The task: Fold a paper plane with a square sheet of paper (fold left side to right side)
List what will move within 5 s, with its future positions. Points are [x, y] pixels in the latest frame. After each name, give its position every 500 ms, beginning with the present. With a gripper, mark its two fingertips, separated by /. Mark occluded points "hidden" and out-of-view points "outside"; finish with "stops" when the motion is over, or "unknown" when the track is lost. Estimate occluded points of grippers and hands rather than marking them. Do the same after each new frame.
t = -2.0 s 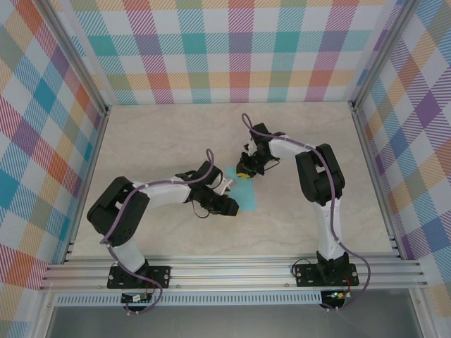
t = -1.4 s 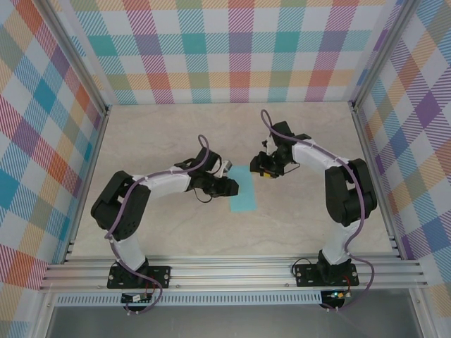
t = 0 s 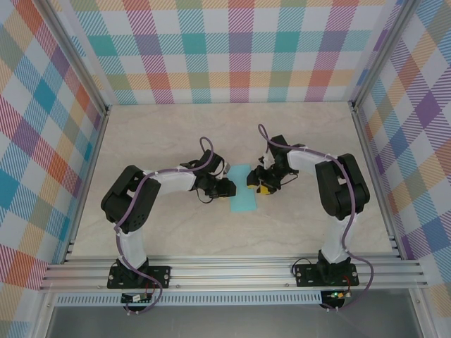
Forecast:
robot's left gripper: [228, 194]/[234, 194] [227, 195]/[232, 194] [220, 190]/[230, 191] [231, 196]/[243, 203] [240, 198]/[254, 209] [242, 200]/[251, 208] [244, 202]/[247, 204] [243, 202]/[243, 202] [238, 197]/[238, 197] [231, 194]/[231, 194] [229, 193]/[230, 194]
robot's right gripper: [247, 188]/[257, 192] [245, 189]/[252, 193] [241, 182]/[248, 186] [239, 178]/[245, 183] [239, 178]/[245, 183] [239, 178]/[245, 183] [239, 178]/[245, 182] [243, 169]/[253, 176] [256, 179]/[261, 182] [251, 199]/[253, 200] [252, 202]/[254, 204]

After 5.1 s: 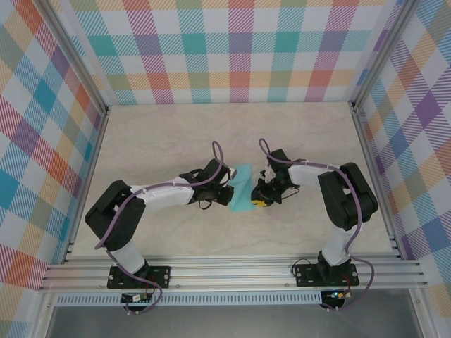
robot's right gripper: [252, 203]/[254, 204] [252, 203]/[254, 204] [252, 203]/[254, 204] [252, 203]/[254, 204] [252, 203]/[254, 204] [252, 203]/[254, 204] [252, 203]/[254, 204] [248, 194]/[250, 195] [239, 190]/[240, 190] [242, 193]/[243, 193] [243, 194]/[244, 194]

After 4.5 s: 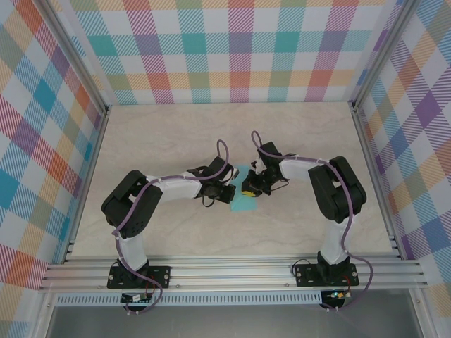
robot's left gripper: [230, 195]/[231, 195] [230, 194]/[231, 195] [231, 182]/[237, 185] [239, 201]/[244, 203] [236, 204]/[242, 206] [236, 207]/[240, 209] [236, 208]/[239, 209] [236, 208]/[239, 209] [236, 208]/[239, 208] [235, 209]/[238, 209] [229, 214]/[232, 215]
robot's right gripper: [242, 193]/[243, 193] [243, 194]/[244, 194] [243, 194]/[244, 195] [243, 194]/[244, 195] [243, 194]/[244, 194] [244, 194]/[244, 194] [241, 193]/[241, 193] [240, 200]/[240, 200] [247, 192]/[247, 192] [251, 188]/[251, 188] [251, 188]/[251, 188]

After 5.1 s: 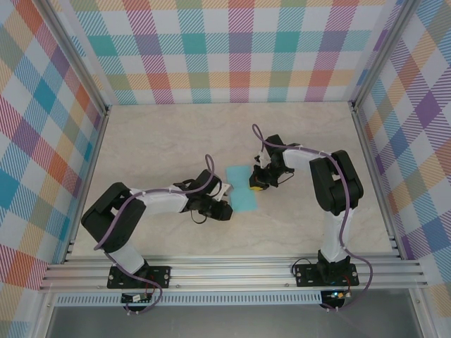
light blue sheet of paper: [241, 188] [242, 188] [242, 187] [242, 187] [246, 180] [247, 177] [247, 177] [247, 177] [246, 175] [246, 139] [240, 122]
robot's left gripper: [228, 215]/[231, 216] [237, 209]/[240, 210] [234, 212]/[236, 212] [234, 212]/[236, 212] [234, 212]/[235, 212] [227, 205]/[234, 207] [231, 190]/[241, 190] [236, 185]/[237, 185] [232, 184]/[236, 184] [209, 157]/[223, 151] [226, 139]/[231, 134]
robot's right gripper: [251, 188]/[251, 188] [251, 188]/[251, 188] [253, 183]/[253, 183] [238, 203]/[238, 203] [242, 195]/[242, 195] [244, 188]/[247, 189] [257, 179]/[265, 182] [249, 182]/[257, 186] [245, 182]/[246, 183] [250, 151]/[250, 151] [240, 133]/[240, 133]

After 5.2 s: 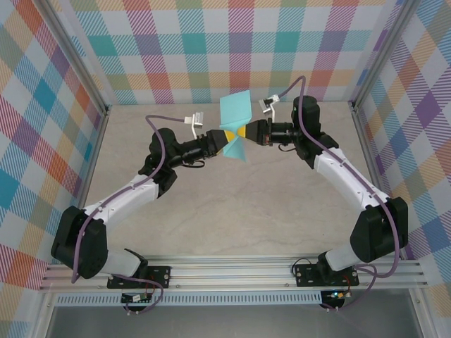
light blue sheet of paper: [235, 123] [237, 120] [228, 147] [225, 167] [230, 176] [231, 177] [231, 177] [233, 177] [232, 177] [233, 180] [234, 182]
robot's left gripper: [232, 140]/[235, 136] [232, 138]/[233, 137] [223, 160]/[223, 160] [220, 177]/[220, 177] [230, 182]/[240, 187] [219, 167]/[237, 166] [213, 175]/[226, 169] [215, 177]/[227, 171] [221, 178]/[226, 175] [222, 181]/[223, 180] [226, 181]/[226, 181]
robot's right gripper: [238, 133]/[238, 133] [239, 131]/[241, 132] [275, 137]/[296, 146] [290, 155]/[314, 164] [295, 161]/[320, 170] [263, 163]/[281, 171] [230, 155]/[247, 161] [229, 159]/[246, 165] [229, 160]/[247, 165] [236, 162]/[254, 165] [225, 208]/[242, 195]

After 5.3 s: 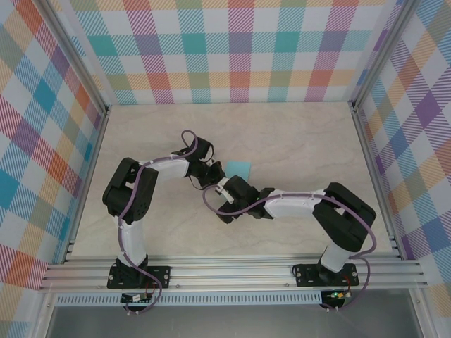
robot's left gripper: [226, 182]/[226, 182] [226, 182]/[226, 182] [224, 184]/[227, 182] [221, 173]/[228, 169] [236, 175]/[241, 173] stops
robot's right gripper: [222, 211]/[236, 195] [219, 198]/[227, 189] [226, 198]/[226, 198] [228, 201]/[228, 201] [228, 201]/[228, 201] [233, 192]/[233, 192] [240, 192]/[240, 192] [243, 189]/[243, 189] stops

